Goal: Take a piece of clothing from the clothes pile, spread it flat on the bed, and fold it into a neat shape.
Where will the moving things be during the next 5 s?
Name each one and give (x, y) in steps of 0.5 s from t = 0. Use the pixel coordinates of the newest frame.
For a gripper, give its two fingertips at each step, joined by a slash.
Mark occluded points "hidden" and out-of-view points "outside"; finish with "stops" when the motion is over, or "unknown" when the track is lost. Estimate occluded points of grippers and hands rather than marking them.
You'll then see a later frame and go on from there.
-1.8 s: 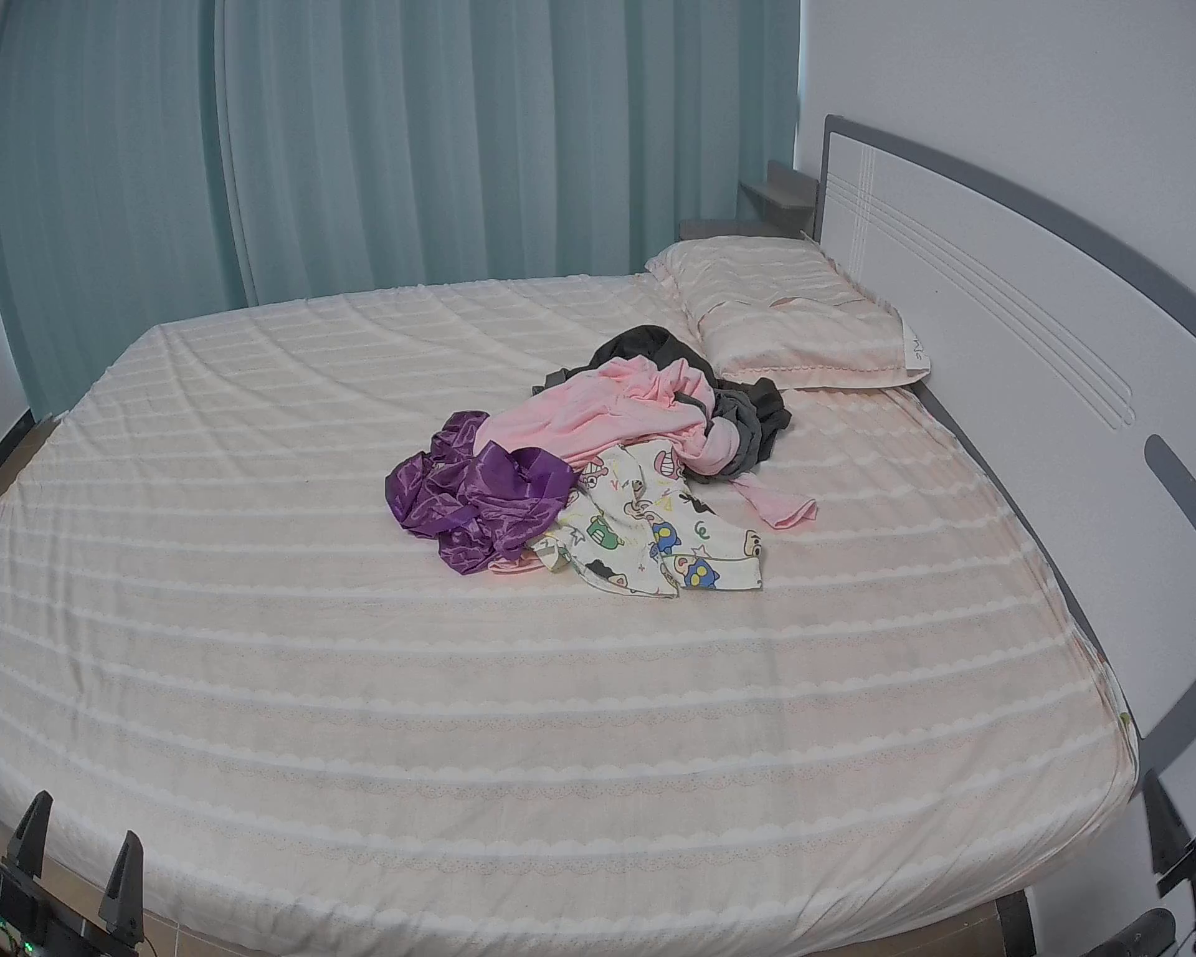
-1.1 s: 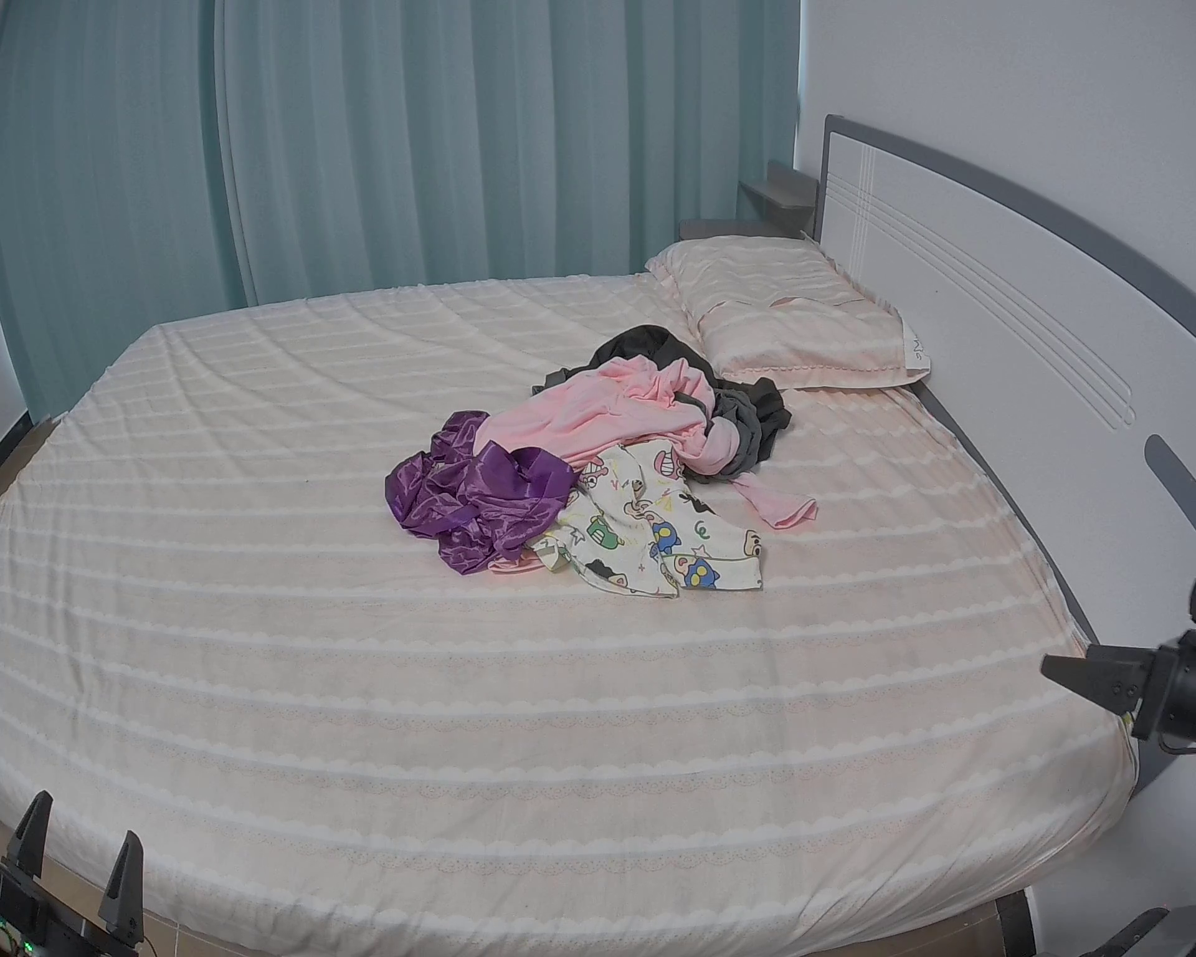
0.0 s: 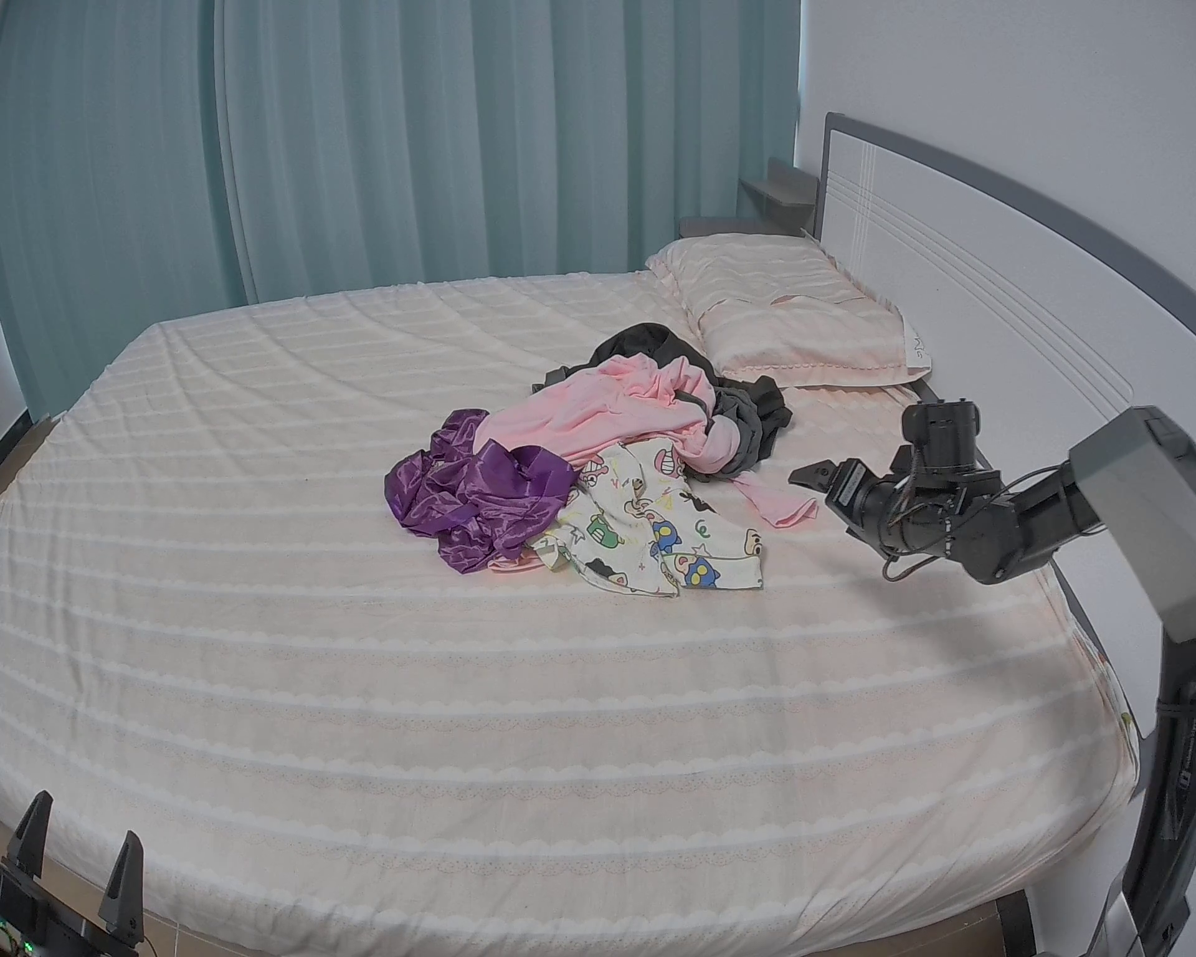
white cartoon-print pajama shirt: (641, 523) (641, 523) (640, 524) (638, 526) (642, 534) (673, 582) (704, 634) (722, 641) (739, 626) (753, 609) (779, 586)
robot's left gripper: (50, 795)/(131, 834) (50, 795)/(131, 834) (49, 795)/(131, 834) (49, 795)/(131, 834) (50, 795)/(131, 834) (50, 795)/(131, 834) (50, 793)/(137, 838) (32, 728)/(107, 792) (209, 689)/(294, 760) (394, 668)/(493, 707) (546, 630)/(641, 644)
robot's right gripper: (795, 480)/(849, 529) (733, 512)/(789, 554) (703, 531)/(760, 570) (719, 563)/(722, 565) (733, 620)/(736, 622) (773, 710)/(777, 711) (854, 793)/(857, 794) (921, 747)/(922, 749) (967, 660)/(967, 662) (997, 598)/(998, 601) (1043, 435)/(1043, 439)

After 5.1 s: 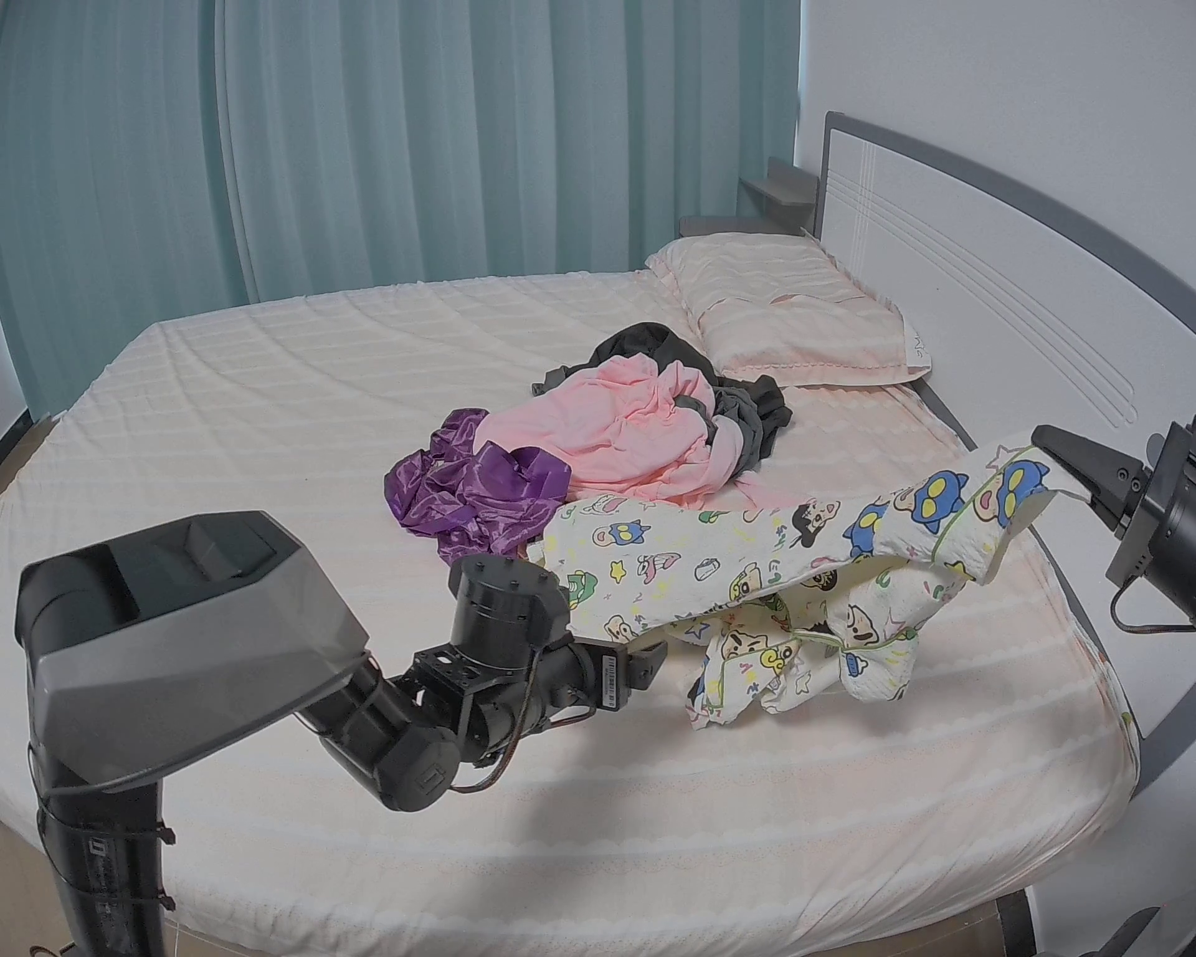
white cartoon-print pajama shirt: (785, 581) (792, 591) (815, 626) (824, 639) (802, 658) (763, 661) (722, 687) (708, 698) (712, 696) (702, 671) (690, 652)
robot's left gripper: (561, 632)/(656, 645) (588, 627)/(681, 638) (594, 609)/(681, 606) (589, 629)/(593, 629) (527, 569)/(531, 568) (452, 545)/(456, 543) (488, 635)/(492, 633) (489, 657)/(494, 655) (470, 644)/(475, 643) stops
robot's right gripper: (1038, 432)/(1038, 436) (1015, 434)/(1014, 439) (1033, 427)/(1030, 433) (1029, 453)/(1028, 458) (975, 472)/(976, 477) (953, 460)/(954, 465) (871, 570)/(873, 574) (860, 581)/(861, 584) (871, 573)/(873, 576) (880, 560)/(881, 563) (880, 559)/(881, 562)

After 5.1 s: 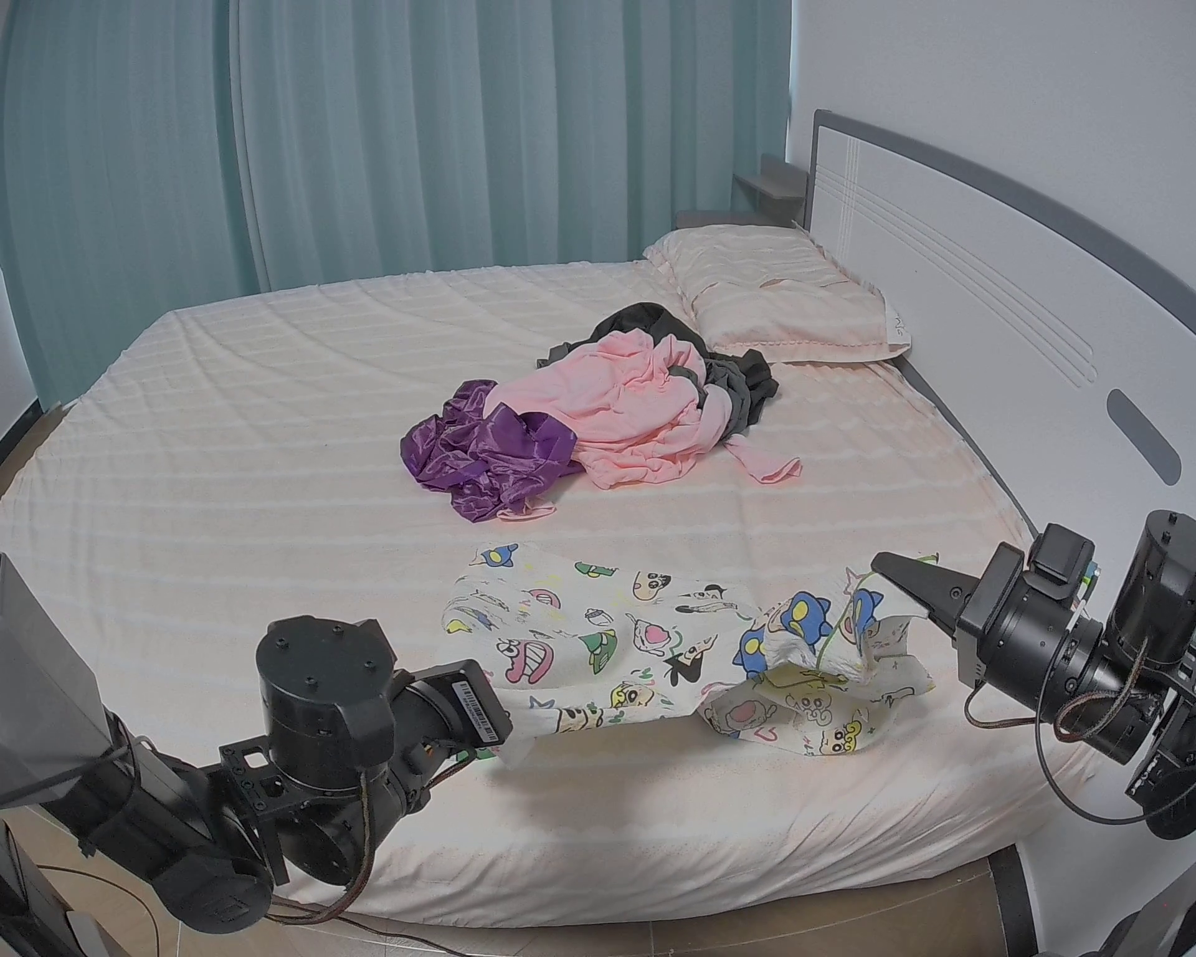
white cartoon-print pajama shirt: (688, 649) (690, 648) (704, 657) (736, 677) (755, 677) (759, 680) (770, 680) (772, 682) (770, 662) (766, 632) (736, 608)
robot's left gripper: (470, 653)/(475, 651) (455, 640)/(460, 639) (449, 637)/(453, 635) (445, 631)/(450, 629) (445, 629)/(449, 628) (444, 628)/(449, 626) (442, 623)/(446, 622) (442, 621)/(446, 619) (447, 625)/(452, 624) (412, 581)/(418, 579) (317, 490)/(322, 489)
robot's right gripper: (880, 560)/(881, 563) (888, 554)/(889, 557) (891, 552)/(892, 556) (898, 544)/(899, 547) (908, 533)/(908, 537) (911, 529)/(912, 533) (929, 514)/(930, 517) (933, 510)/(934, 513) (949, 497)/(950, 501) (1016, 447)/(1016, 450) (1137, 357)/(1135, 359)

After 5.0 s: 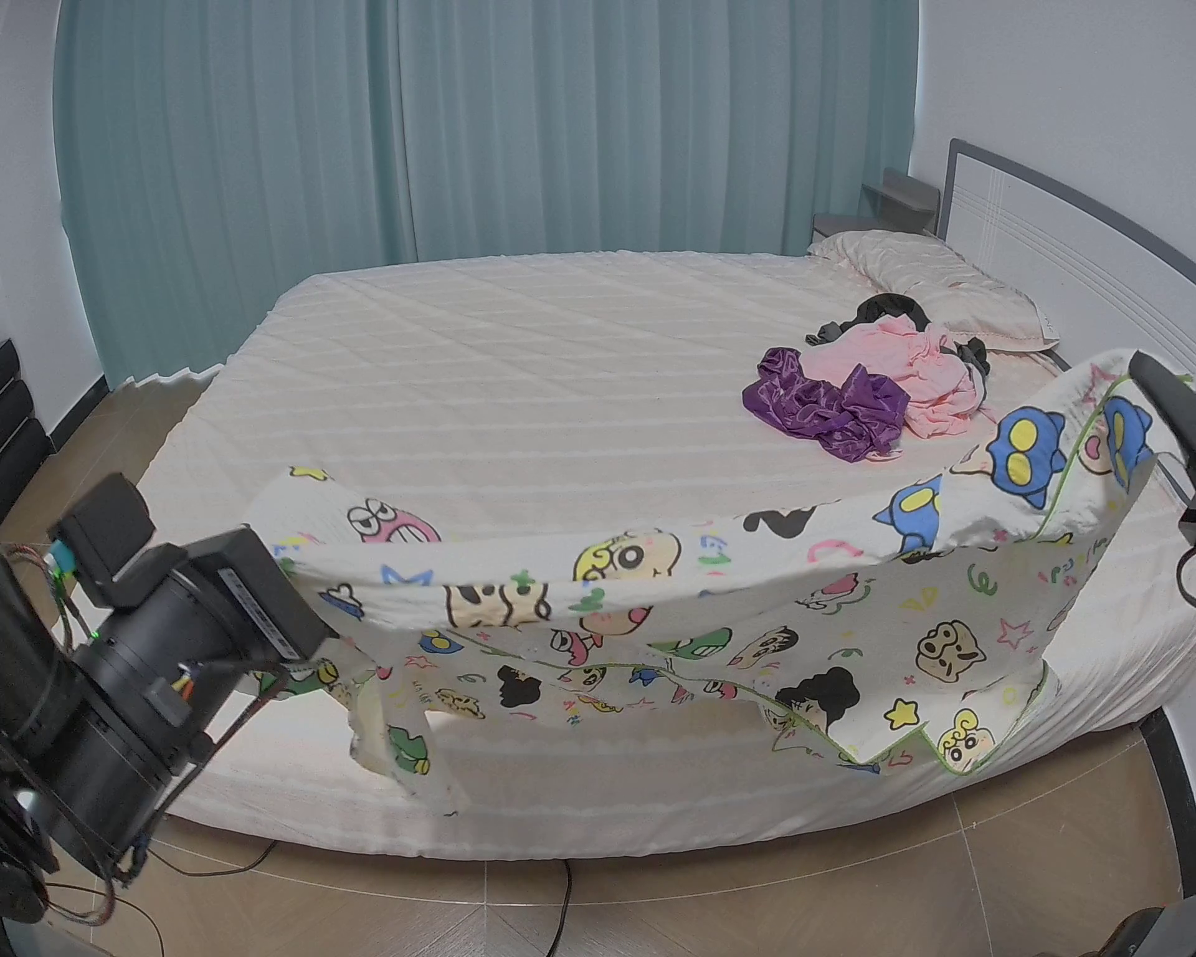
white cartoon-print pajama shirt: (736, 608) (724, 571) (716, 556) (706, 550) (690, 562) (678, 595) (668, 617) (659, 632) stops
robot's left gripper: (317, 490)/(322, 489) (251, 392)/(255, 389) (299, 393)/(304, 391) (359, 357)/(364, 354) (413, 396)/(418, 394) (444, 441)/(462, 432) (416, 479)/(491, 436) (377, 480)/(446, 436) (374, 484)/(441, 437) (368, 582)/(443, 538) (426, 654)/(502, 606)
robot's right gripper: (1137, 357)/(1135, 359) outside (1106, 227)/(1104, 231) (1011, 225)/(1012, 228) (939, 256)/(941, 259) (873, 318)/(876, 321) (813, 342)/(863, 399) (867, 345)/(898, 414) (860, 437)/(898, 502) (864, 569)/(908, 628) (866, 655)/(909, 708)

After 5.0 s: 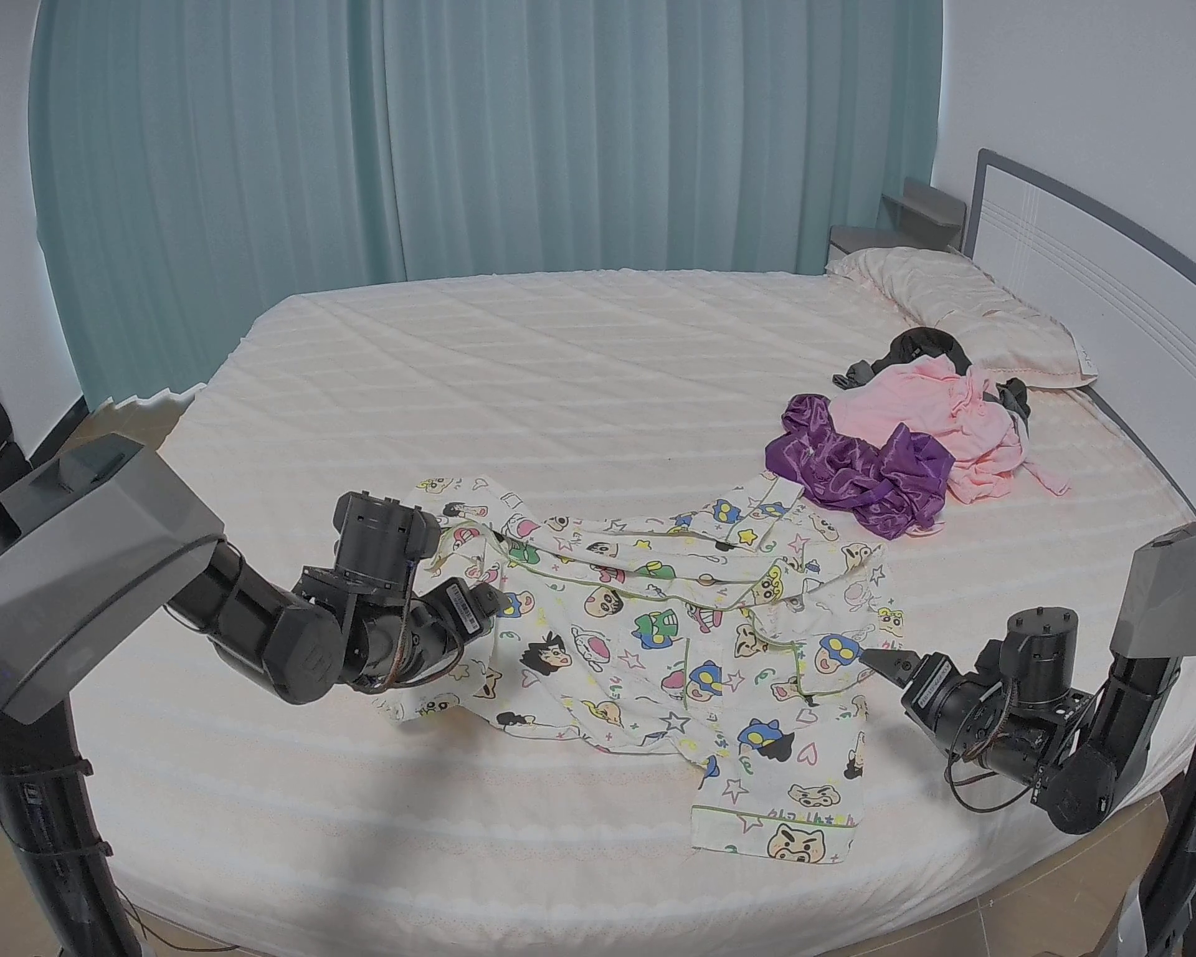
robot's left gripper: (426, 654)/(502, 606) (460, 659)/(531, 611) (451, 672)/(523, 623) (450, 687)/(525, 639) (455, 646)/(495, 617) (405, 557)/(407, 555) (379, 558)/(386, 551) (320, 585)/(372, 533) (329, 676)/(391, 629) (359, 700)/(426, 657) (392, 668)/(401, 662)
robot's right gripper: (866, 655)/(909, 708) (861, 660)/(905, 711) (862, 662)/(906, 713) (863, 665)/(907, 716) (862, 665)/(906, 717) (862, 665)/(906, 716) (861, 666)/(906, 717) (860, 689)/(907, 736) (854, 707)/(904, 751) (845, 725)/(897, 765) (823, 766)/(882, 796)

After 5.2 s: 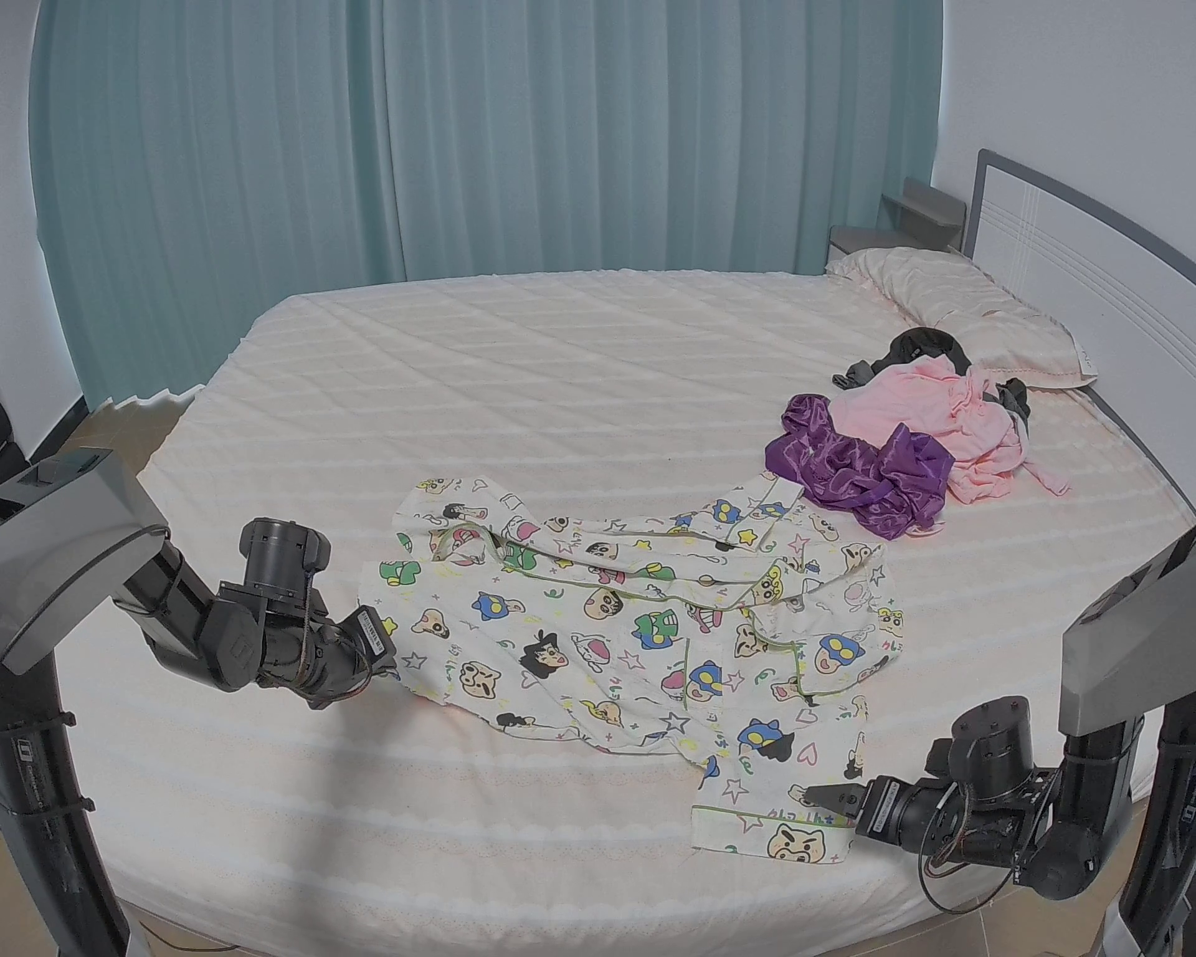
robot's left gripper: (391, 665)/(393, 663) (387, 671)/(390, 669) (376, 671)/(379, 669) (353, 712)/(356, 710) (339, 764)/(342, 762) (320, 755)/(393, 723) (352, 732)/(416, 691) (378, 720)/(381, 718) (375, 716)/(378, 714) (373, 723)/(377, 721) (349, 760)/(352, 759)
robot's right gripper: (811, 790)/(874, 814) (819, 814)/(828, 817) (844, 814)/(847, 815) (889, 815)/(892, 816) (900, 822)/(903, 822) (861, 824)/(928, 826) (855, 836)/(923, 836) (835, 839)/(904, 837) (843, 831)/(876, 830) (873, 849)/(876, 849) (906, 858)/(910, 857)

